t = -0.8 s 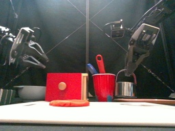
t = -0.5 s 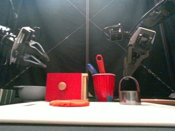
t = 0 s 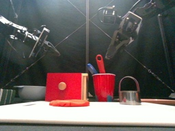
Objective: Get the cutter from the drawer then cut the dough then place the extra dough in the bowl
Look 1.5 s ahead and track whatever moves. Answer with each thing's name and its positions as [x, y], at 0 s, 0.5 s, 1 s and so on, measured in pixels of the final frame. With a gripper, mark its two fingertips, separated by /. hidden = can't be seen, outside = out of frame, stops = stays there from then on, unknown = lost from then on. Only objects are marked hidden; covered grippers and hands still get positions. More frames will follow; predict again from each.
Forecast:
red drawer with wooden knob: [65, 87] [65, 87] [65, 87] [69, 87]
robot's left gripper: [56, 55]/[57, 54] [73, 73]/[74, 72] [71, 77]/[72, 76] [71, 78]/[72, 77]
robot's right gripper: [100, 50]/[99, 53] [69, 67]/[69, 68] [65, 73]/[66, 73] [68, 76]/[69, 76]

